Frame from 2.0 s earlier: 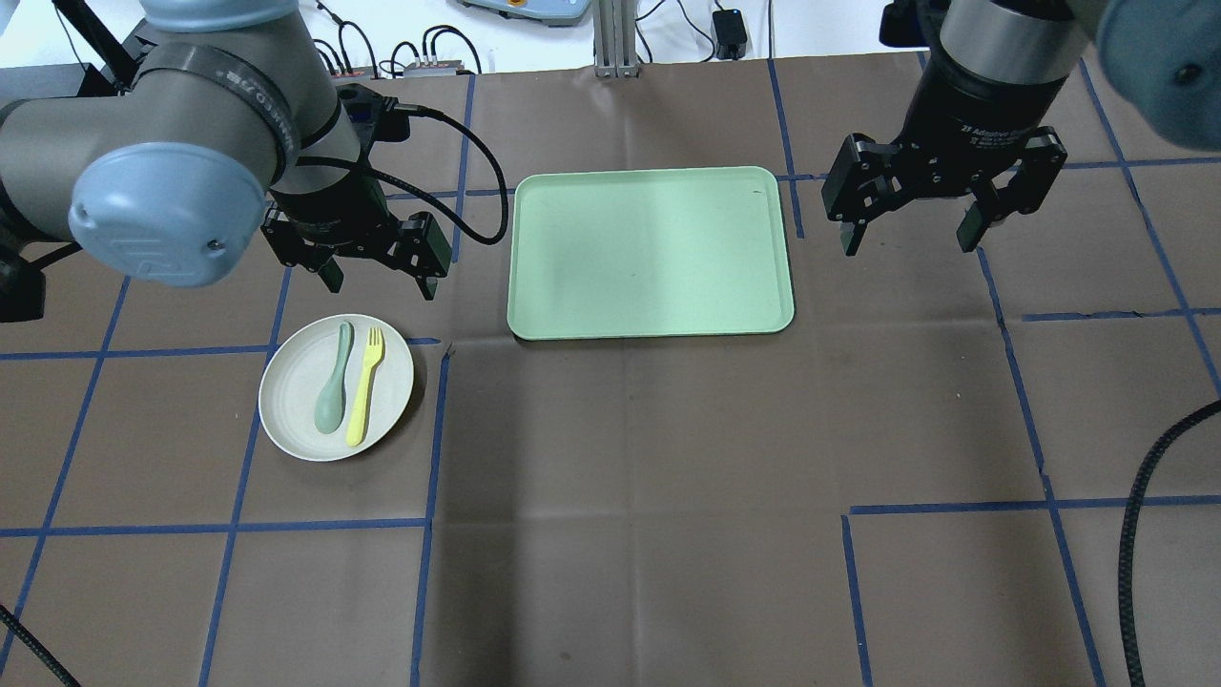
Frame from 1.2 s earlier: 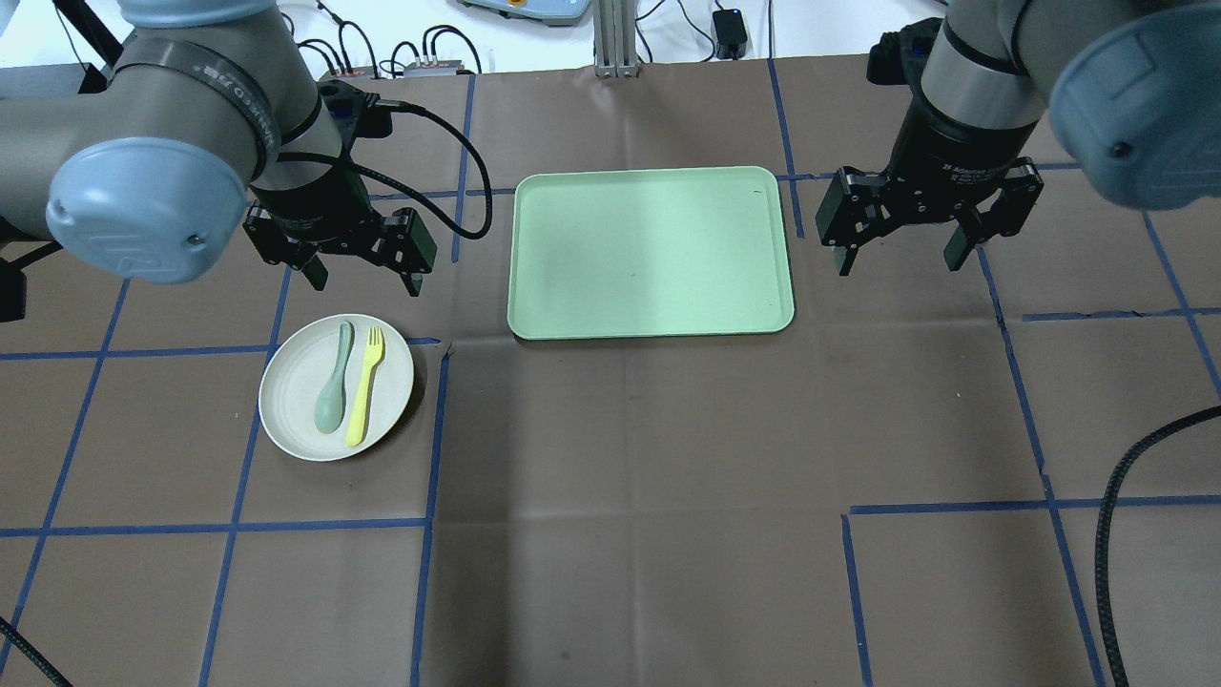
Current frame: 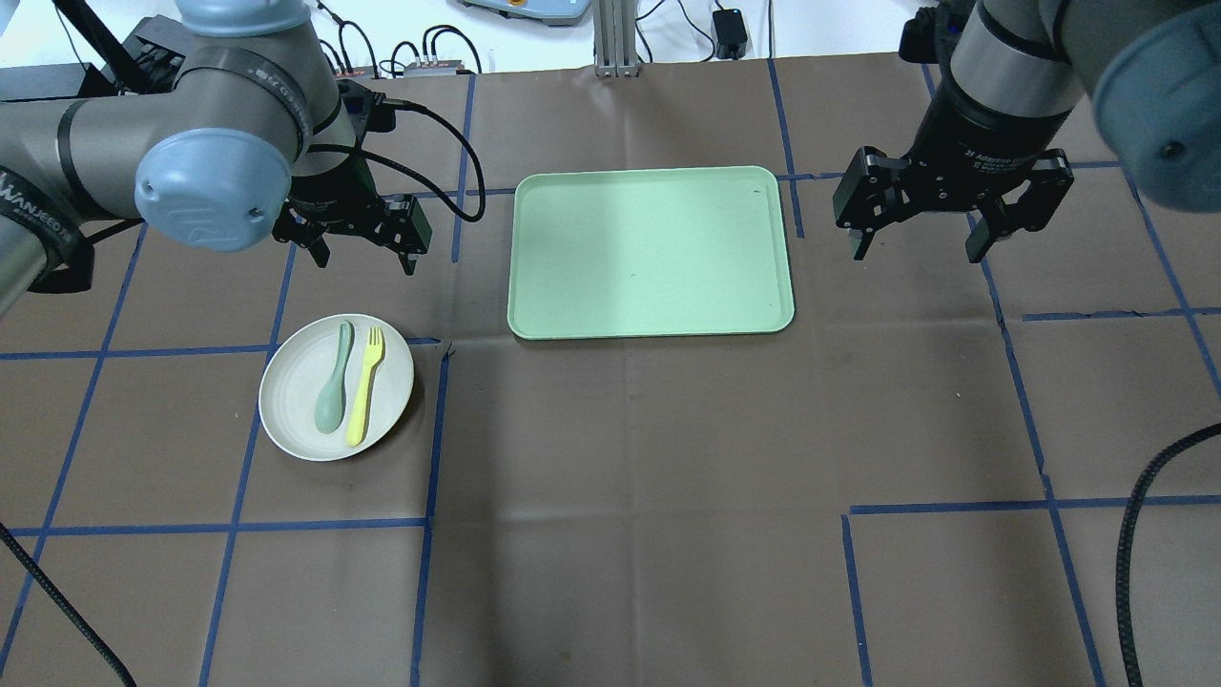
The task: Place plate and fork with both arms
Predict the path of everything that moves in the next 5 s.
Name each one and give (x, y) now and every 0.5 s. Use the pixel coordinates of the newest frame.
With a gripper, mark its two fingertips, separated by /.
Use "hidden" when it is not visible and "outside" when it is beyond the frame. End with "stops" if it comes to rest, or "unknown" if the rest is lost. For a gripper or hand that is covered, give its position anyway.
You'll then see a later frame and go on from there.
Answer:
white round plate: (336, 387) (336, 387) (336, 387) (336, 387) (336, 387) (336, 387) (336, 387) (338, 384) (373, 349) (467, 289) (557, 247)
yellow fork: (364, 385) (364, 385) (364, 385) (364, 385) (364, 385) (364, 385) (364, 385) (365, 381) (396, 344) (488, 286) (576, 245)
pale green spoon: (334, 382) (334, 382) (334, 382) (334, 382) (334, 382) (334, 382) (334, 382) (336, 379) (370, 344) (462, 286) (549, 246)
robot's left gripper: (326, 260)/(406, 266) (279, 275)/(355, 270) (223, 317)/(293, 307) (221, 358)/(285, 347) (232, 376)/(291, 364) (251, 386)/(298, 376) (267, 388)/(287, 384) (270, 389)/(277, 387) (289, 365)/(291, 364) (386, 293)/(388, 292) (523, 230)/(525, 230)

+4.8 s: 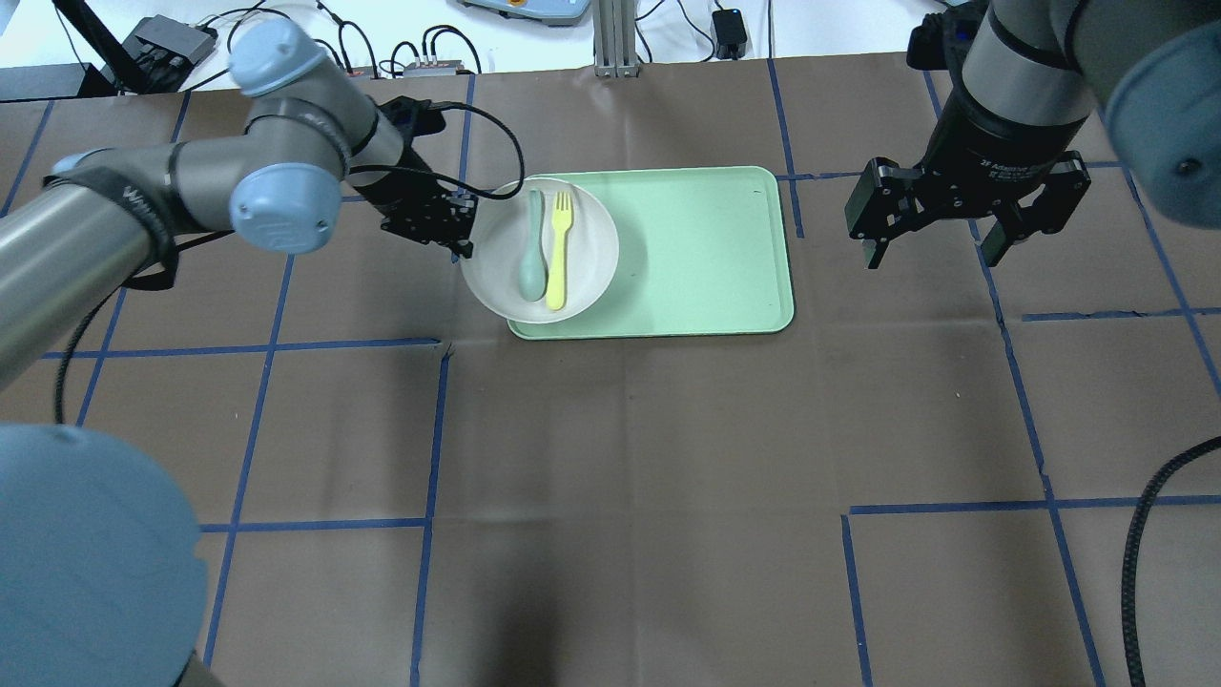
white round plate: (540, 250) (578, 242) (617, 235) (645, 229) stops
yellow fork: (559, 248) (596, 240) (633, 233) (660, 227) stops
pale green spoon: (532, 248) (569, 243) (606, 238) (633, 235) stops
robot's left gripper: (462, 250)/(464, 249) (562, 222)/(564, 221) (557, 225)/(577, 221) (479, 205)/(547, 196) (378, 203)/(469, 205) (316, 232)/(423, 237) (322, 251)/(427, 255) (318, 267)/(420, 269) (287, 261)/(390, 260) (262, 254)/(367, 257) (264, 263)/(368, 265)
robot's right gripper: (876, 258)/(983, 257) (871, 269)/(976, 268) (870, 271)/(976, 269) (871, 269)/(976, 268) (859, 242)/(961, 240) (809, 200)/(901, 196) (733, 182)/(815, 172) (670, 206)/(743, 195) (648, 202)/(712, 193) (662, 207)/(690, 203) (659, 224)/(688, 220)

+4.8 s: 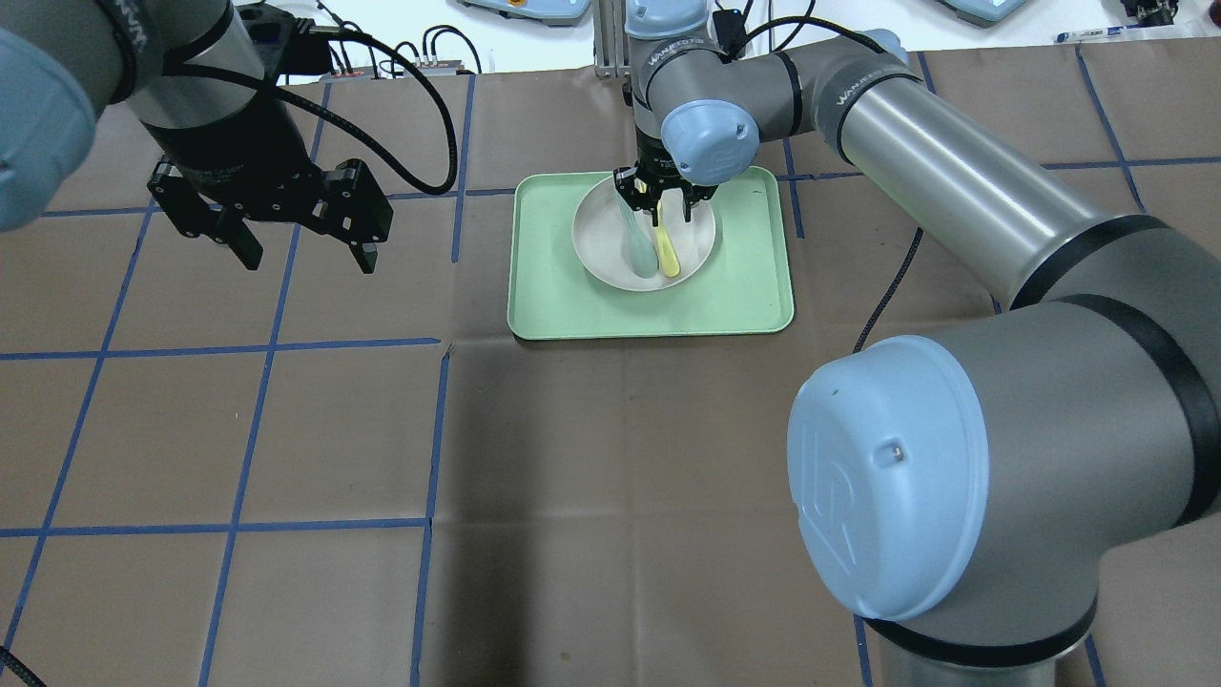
yellow fork: (660, 227) (660, 227) (660, 227) (662, 227) (664, 227) (663, 227) (662, 225) (671, 214) (714, 208) (761, 223) (766, 236)
robot's left gripper: (263, 260)/(367, 263) (264, 265)/(369, 266) (270, 261)/(374, 263) (286, 268)/(387, 268) (280, 272)/(382, 271) (267, 289)/(369, 286) (237, 307)/(340, 300) (239, 295)/(341, 288) stops
robot's right gripper: (661, 216)/(691, 212) (655, 232)/(683, 228) (655, 240)/(683, 235) (659, 239)/(683, 236) (663, 237)/(678, 235) (663, 236)/(676, 234) (663, 236)/(675, 234) (667, 222)/(680, 221) (718, 209)/(732, 209) (761, 227)/(774, 227) (759, 239)/(759, 239)

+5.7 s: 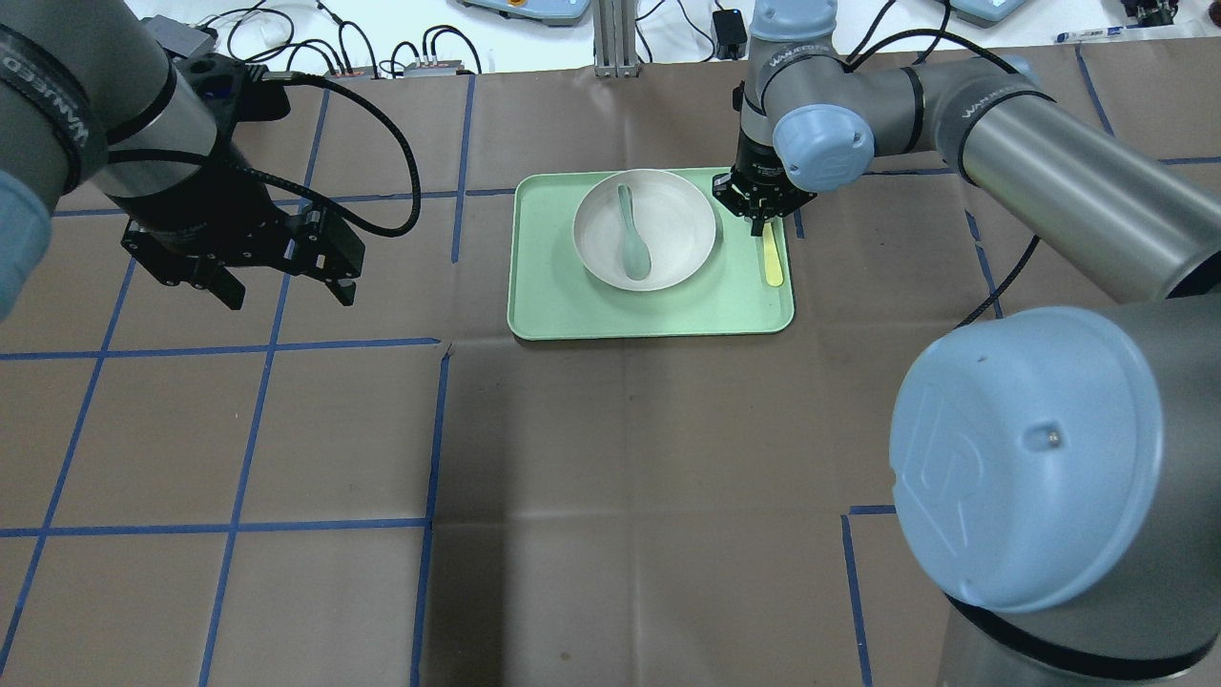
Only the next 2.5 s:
robot's right gripper: (765, 220)/(765, 220) (782, 203)/(813, 202) (831, 194)/(924, 189) (876, 235)/(979, 229) (869, 275)/(971, 267) (869, 277)/(971, 269)

